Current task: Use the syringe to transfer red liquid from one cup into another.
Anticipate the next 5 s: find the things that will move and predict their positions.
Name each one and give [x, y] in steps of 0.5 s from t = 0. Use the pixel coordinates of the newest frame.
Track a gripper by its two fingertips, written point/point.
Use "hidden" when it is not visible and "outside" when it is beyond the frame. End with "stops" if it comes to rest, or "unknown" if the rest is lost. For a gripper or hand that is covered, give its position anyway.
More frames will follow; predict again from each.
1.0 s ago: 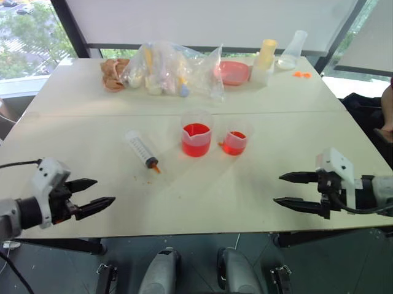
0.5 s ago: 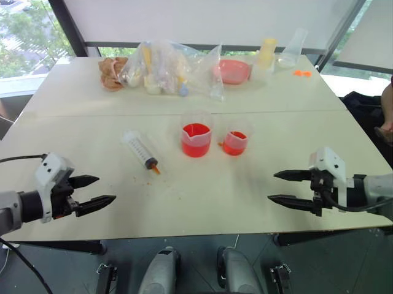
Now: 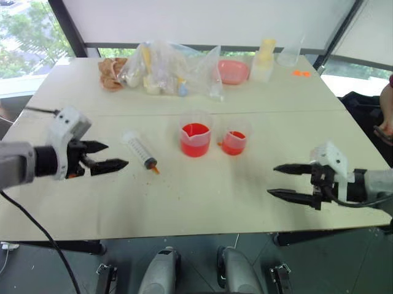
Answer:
clear syringe with orange tip: [142, 150] [142, 150] [141, 150] [137, 137] [144, 77] [211, 73] [208, 92] [208, 100] [208, 100] [209, 97] [209, 96]
left gripper: [109, 146]/[129, 162] [132, 141]/[124, 153] [150, 143]/[128, 152] [142, 130]/[134, 134] [140, 72]/[153, 76] [207, 66]/[222, 77] [204, 86]/[219, 97] [204, 93]/[217, 106] stops
right gripper: [273, 169]/[266, 191] [258, 148]/[254, 175] [249, 135]/[246, 166] [256, 128]/[250, 159] [277, 92]/[263, 120] [268, 25]/[242, 55] [246, 37]/[223, 66] [241, 40]/[223, 72] [228, 56]/[222, 69] [228, 55]/[227, 60] [239, 50]/[233, 60]

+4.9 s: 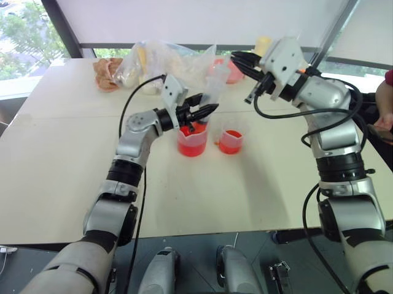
clear syringe with orange tip: [210, 97] [203, 91] [241, 69] [254, 75] [252, 87] [251, 91] [246, 75] [250, 58] [153, 77] [134, 128] [139, 151]
left gripper: [206, 94]/[219, 105] [197, 95]/[209, 104] [234, 71]/[250, 79] [248, 75]/[264, 84] [246, 87]/[261, 99] [246, 89]/[260, 101] [241, 69]/[257, 79] [243, 54]/[261, 61] [148, 70]/[162, 74] [130, 117]/[143, 123] [149, 143]/[132, 151]
right gripper: [232, 53]/[230, 58] [271, 41]/[246, 67] [321, 27]/[287, 54] [321, 15]/[286, 45] [286, 29]/[273, 47] [271, 47]/[269, 56] [261, 69]/[258, 74] [293, 66]/[272, 81] [234, 111]/[226, 140] [203, 140]/[202, 170] [196, 149]/[195, 179]

